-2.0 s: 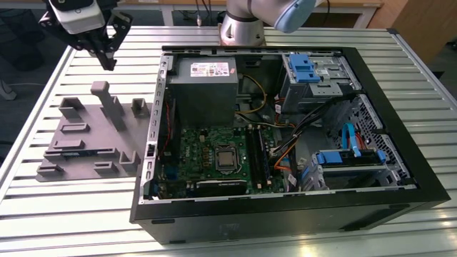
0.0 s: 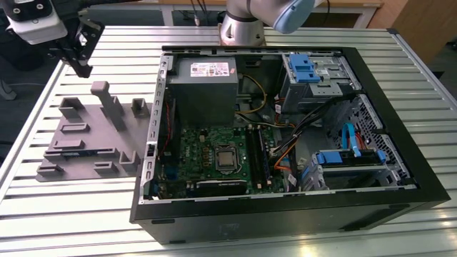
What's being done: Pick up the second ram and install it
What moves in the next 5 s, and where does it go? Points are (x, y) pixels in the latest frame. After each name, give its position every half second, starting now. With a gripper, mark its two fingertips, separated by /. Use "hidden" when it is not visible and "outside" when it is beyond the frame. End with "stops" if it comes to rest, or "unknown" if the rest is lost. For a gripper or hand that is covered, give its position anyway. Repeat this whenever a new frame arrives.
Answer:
gripper: (89, 78)/(89, 78) (86, 83)/(86, 83) (79, 87)/(79, 87) (70, 90)/(70, 90) (60, 92)/(59, 92) stops

